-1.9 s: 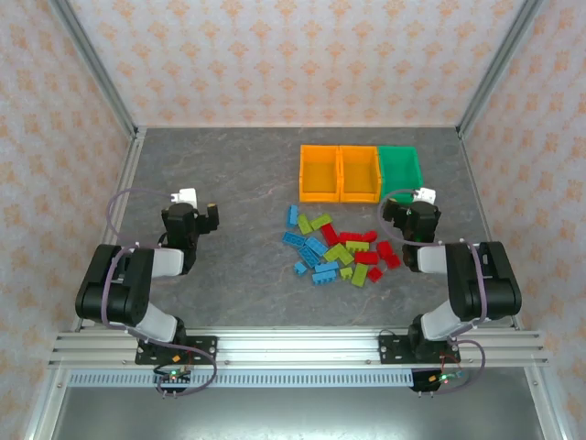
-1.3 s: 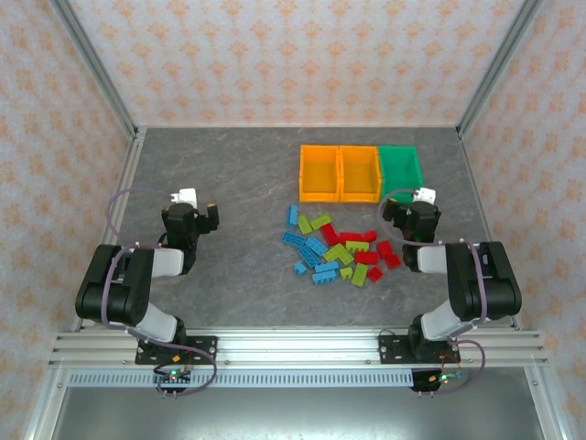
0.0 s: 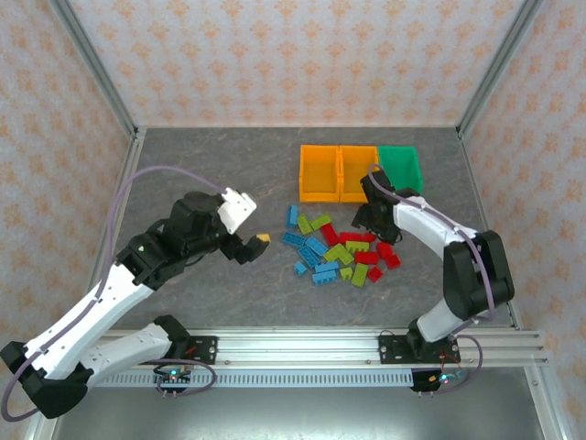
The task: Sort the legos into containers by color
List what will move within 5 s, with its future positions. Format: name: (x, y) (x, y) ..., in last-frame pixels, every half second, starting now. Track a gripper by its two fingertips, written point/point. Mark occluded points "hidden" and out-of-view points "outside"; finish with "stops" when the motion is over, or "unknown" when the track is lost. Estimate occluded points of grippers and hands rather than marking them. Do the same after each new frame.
small red brick: (370, 236) (366, 237) hidden hidden hidden hidden (391, 179) stops
robot's left gripper: (239, 206)/(266, 235) (240, 223)/(261, 253) (241, 221)/(262, 253) (239, 221)/(261, 252) (238, 222)/(260, 253) (237, 222)/(258, 253) (236, 222)/(257, 254) (242, 227)/(262, 258) (249, 232)/(266, 264) (245, 228)/(263, 261) (234, 219)/(261, 243)
robot's right gripper: (362, 225)/(384, 235) (364, 228)/(376, 239) (364, 232)/(376, 244) (360, 232)/(372, 243) (377, 205)/(384, 211) (399, 155)/(409, 160) (402, 175)/(417, 184) (383, 237)/(405, 247) (388, 237)/(396, 241) (408, 157)/(416, 162) (401, 158)/(416, 166)

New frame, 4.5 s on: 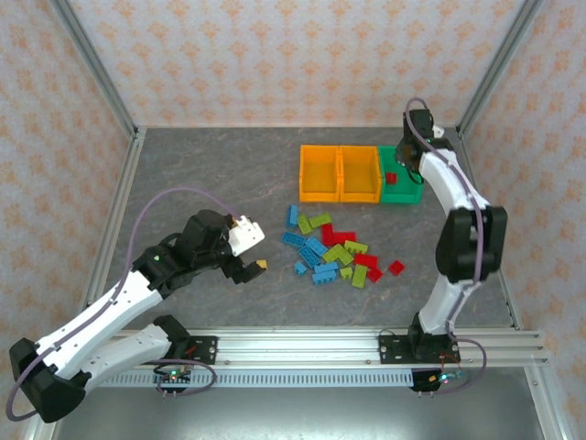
long blue brick: (292, 215) (292, 215) (292, 215) (290, 213) (287, 210) (298, 194) (311, 176) hidden hidden hidden hidden
robot's left gripper: (245, 228)/(263, 260) (234, 218)/(262, 242) (267, 208)/(296, 209) (283, 211)/(298, 211) (282, 211)/(289, 211) (314, 146)/(322, 146) (309, 154)/(321, 155) (254, 173)/(272, 180) (242, 218)/(259, 242) (243, 219)/(261, 245) (240, 216)/(262, 249)
robot's right gripper: (408, 157)/(416, 161) (401, 158)/(416, 166) (370, 212)/(393, 222) (370, 224)/(392, 235) (369, 224)/(391, 235) (371, 220)/(392, 232) (374, 220)/(396, 232) (330, 216)/(354, 224) (314, 216)/(335, 224) (320, 218)/(328, 220) (338, 187)/(346, 188)

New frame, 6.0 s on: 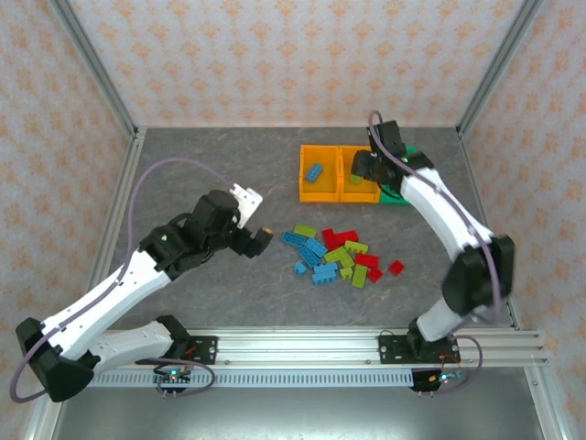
long blue brick: (294, 239) (294, 239) (294, 239) (290, 243) hidden hidden hidden (309, 182) hidden hidden hidden
robot's left gripper: (236, 208)/(266, 231) (268, 236)/(296, 228) (284, 243)/(301, 231) (283, 249)/(297, 239) (284, 237)/(289, 235) (320, 152)/(326, 151) (311, 158)/(327, 158) (242, 173)/(261, 176) (227, 227)/(250, 261) (231, 230)/(251, 267) (232, 230)/(251, 267)
robot's right gripper: (359, 165)/(376, 169) (353, 201)/(382, 209) (352, 205)/(380, 214) (353, 205)/(381, 216) (347, 208)/(374, 219) (349, 208)/(375, 219) (354, 209)/(381, 220) (316, 224)/(346, 220) (300, 237)/(321, 227) (297, 237)/(321, 228) (292, 215)/(317, 219)

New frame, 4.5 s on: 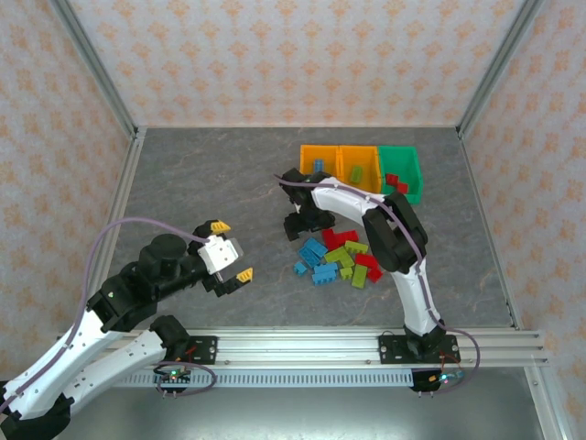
long green brick: hidden (303, 220) (309, 228) hidden (360, 175) hidden (362, 177) (362, 177) hidden (361, 178) hidden
long green brick: (355, 247) (355, 247) (355, 247) (355, 247) (355, 247) (355, 247) (355, 247) (355, 247) hidden (356, 165) hidden
robot's left gripper: (231, 230)/(251, 267) (232, 230)/(251, 267) (237, 235)/(254, 273) (239, 235)/(255, 273) (239, 235)/(255, 272) (239, 232)/(257, 266) (245, 236)/(262, 271) (244, 236)/(261, 270) (244, 236)/(261, 270) (239, 232)/(258, 266) (240, 232)/(258, 266)
robot's right gripper: (297, 237)/(321, 228) (292, 215)/(317, 219) (307, 220)/(316, 222) (327, 178)/(335, 180) (352, 155)/(369, 157) (355, 173)/(377, 177) (344, 238)/(376, 245) (349, 244)/(368, 249) (360, 196)/(378, 203) (354, 154)/(375, 161) (345, 184)/(369, 188)

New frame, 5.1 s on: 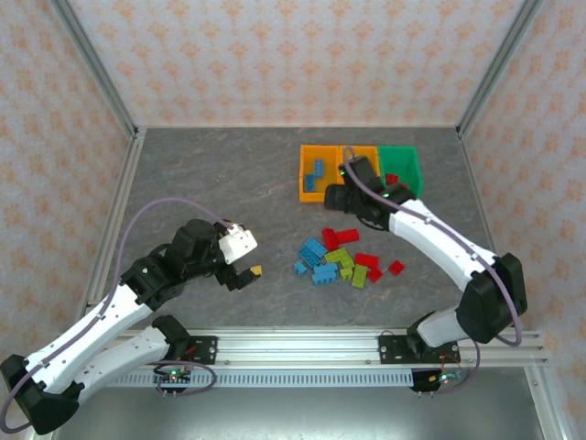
long red brick: (330, 239) (328, 239) (327, 238) (326, 238) (326, 237) (335, 227) (386, 180) hidden hidden (394, 172) (394, 172)
robot's right gripper: (333, 196)/(355, 198) (321, 235)/(340, 236) (322, 233)/(335, 235) (321, 237)/(335, 240) (316, 238)/(328, 240) (329, 224)/(335, 226) (402, 159)/(409, 162) (385, 174)/(409, 185) (334, 230)/(365, 230) (334, 235)/(357, 234) (348, 222)/(366, 224)

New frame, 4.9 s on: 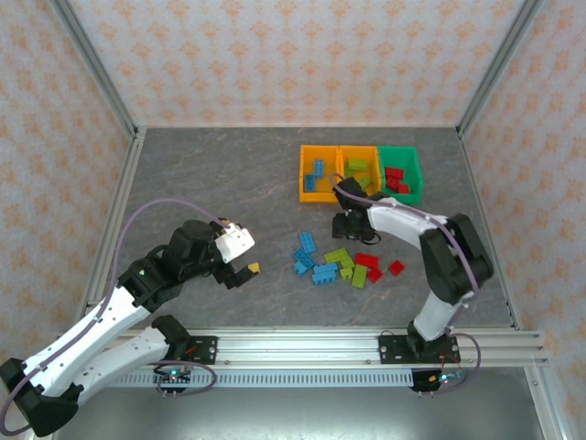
long blue brick: (308, 242) (308, 242) (308, 242) (308, 242) (308, 242) (308, 243) hidden hidden (322, 183) stops
robot's left gripper: (236, 230)/(256, 263) (235, 229)/(255, 262) (226, 225)/(253, 252) (254, 216)/(284, 215) (297, 236)/(321, 234) (302, 243)/(311, 243) (317, 170)/(326, 170) (313, 164)/(325, 166) (301, 156)/(318, 157) (240, 197)/(261, 211) (239, 214)/(261, 245)
robot's right gripper: (340, 232)/(359, 232) (398, 160)/(414, 169) (390, 154)/(415, 168) (346, 217)/(375, 222) (353, 237)/(382, 243) (357, 237)/(385, 244) (361, 234)/(388, 243) (364, 232)/(391, 242) (354, 232)/(381, 242) (327, 242)/(359, 245) (322, 256)/(350, 252)

